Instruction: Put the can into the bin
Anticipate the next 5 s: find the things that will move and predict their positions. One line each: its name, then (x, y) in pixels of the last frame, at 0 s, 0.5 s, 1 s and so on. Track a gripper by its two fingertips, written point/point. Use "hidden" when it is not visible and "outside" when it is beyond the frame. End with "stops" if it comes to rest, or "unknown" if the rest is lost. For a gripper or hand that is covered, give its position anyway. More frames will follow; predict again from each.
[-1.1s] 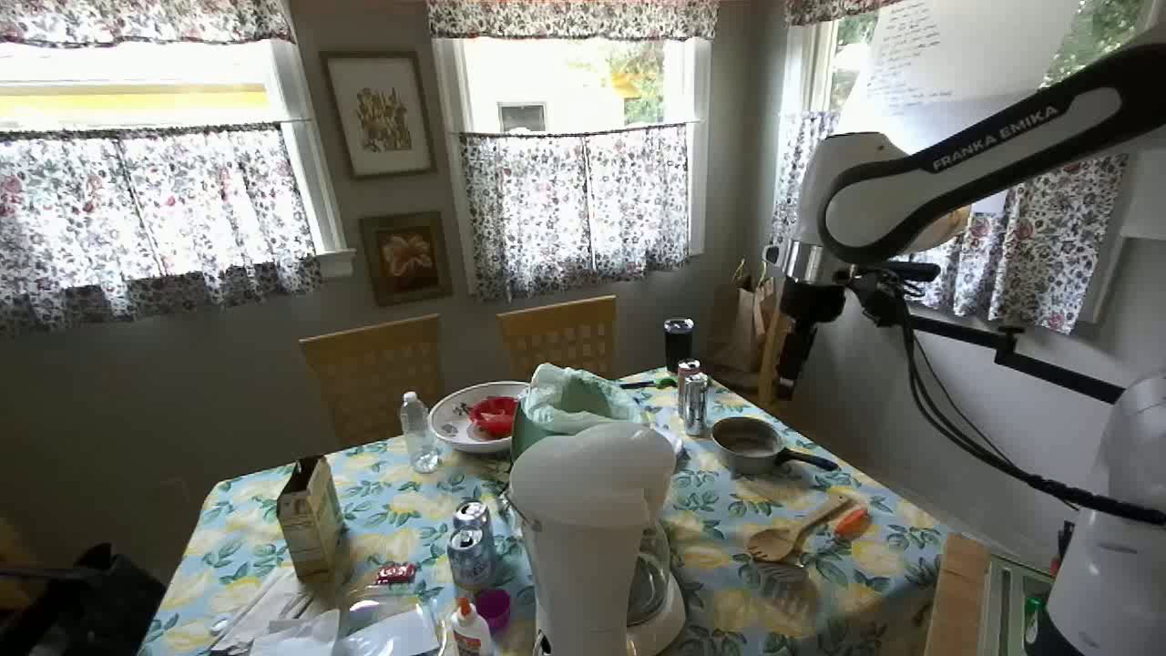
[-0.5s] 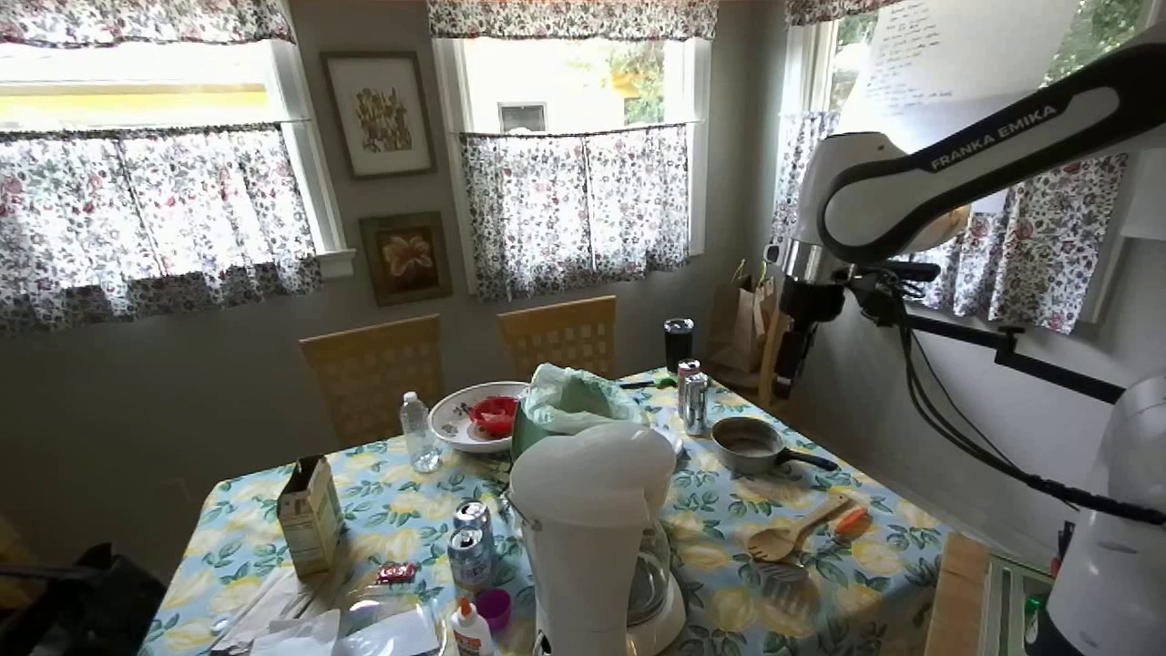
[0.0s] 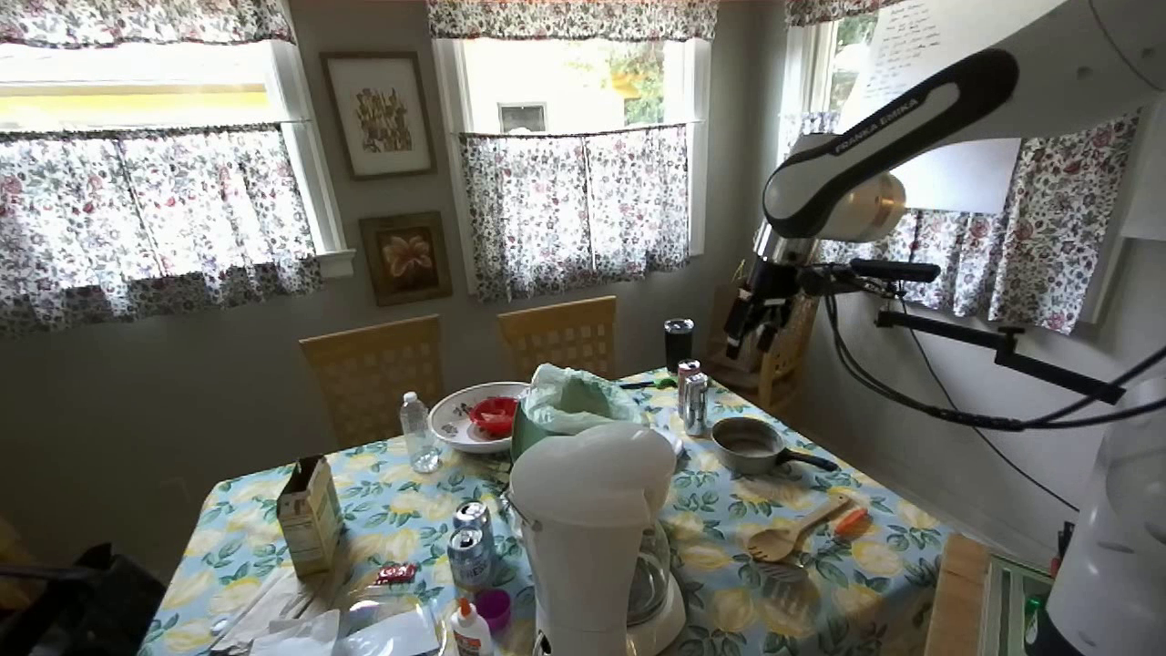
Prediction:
gripper: (764, 350)/(734, 357) (751, 337)/(719, 345) (751, 337)/(719, 344) (746, 334)/(712, 340) (734, 335)/(698, 343) (734, 335)/(701, 345) (730, 349)/(697, 358) (718, 352)/(688, 362) (712, 363)/(684, 374) (710, 371)/(682, 383) (702, 377)/(684, 385)

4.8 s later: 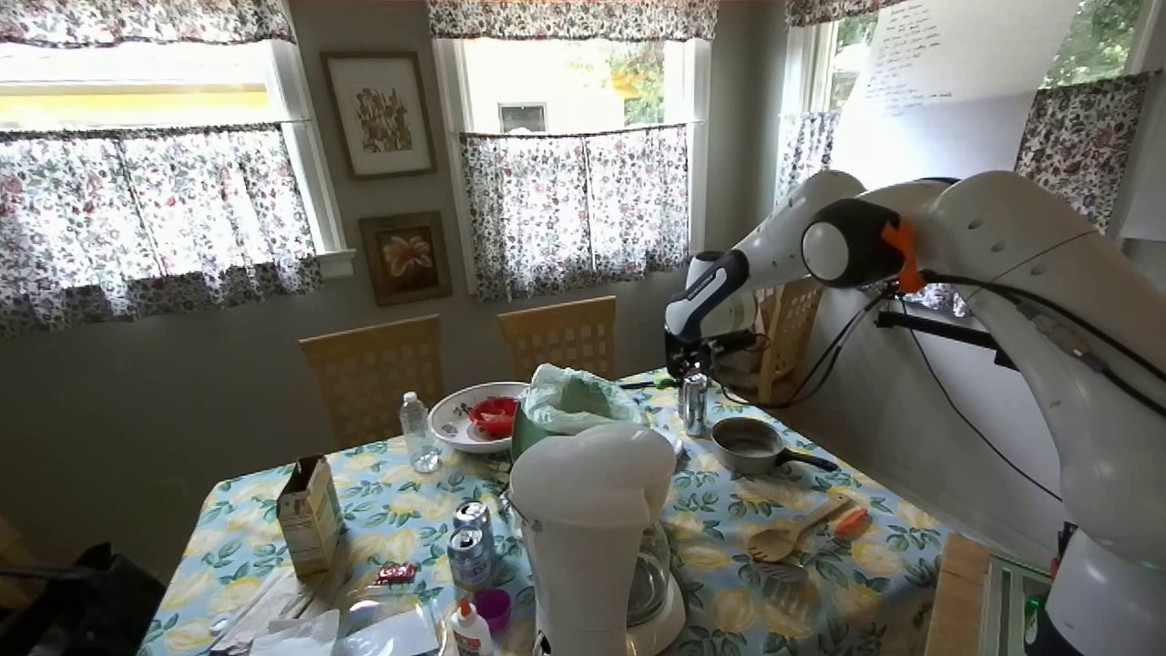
slim silver can: (696, 405) (692, 396) (678, 381) (660, 362) (641, 343) (612, 364) (587, 385) (593, 399) (598, 413) (603, 418) (607, 419)
gripper: (706, 375)/(682, 385) (700, 374)/(683, 381) (700, 338)/(682, 345) (692, 312)/(673, 318) (654, 309)/(635, 316) (603, 324)/(585, 333) (597, 356)/(580, 367) (607, 378)/(590, 389) (606, 386)/(589, 398) (610, 377)/(585, 394) (624, 375)/(599, 391)

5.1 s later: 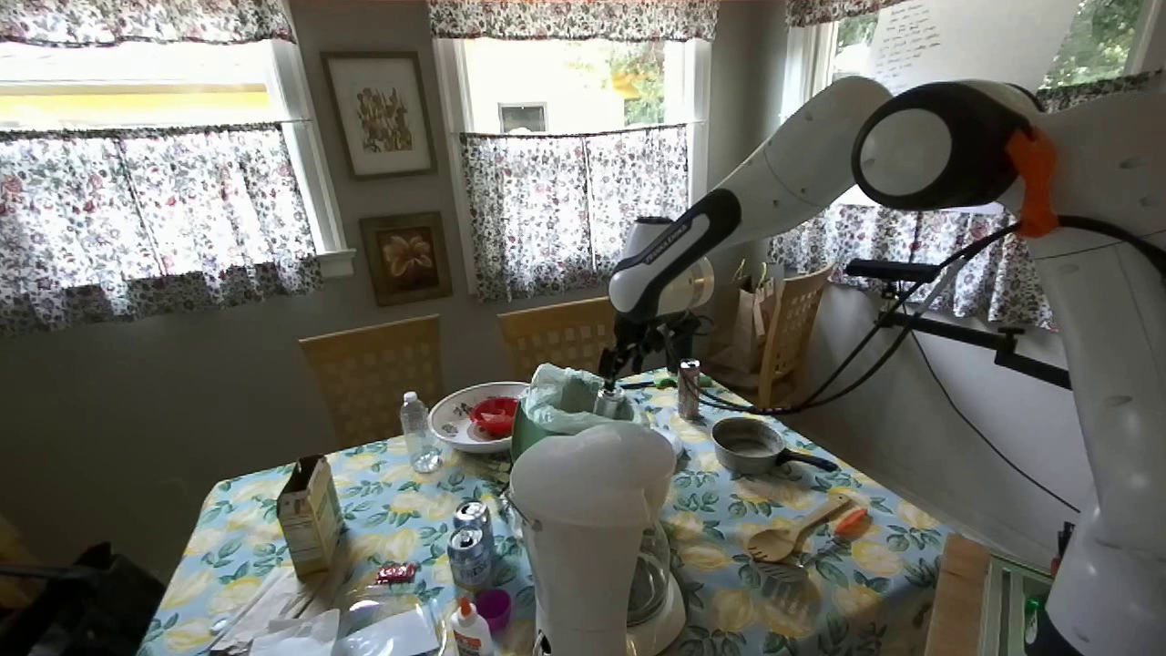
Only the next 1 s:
gripper: (637, 372)/(612, 388) (670, 362)/(648, 378) (695, 370)/(674, 387)

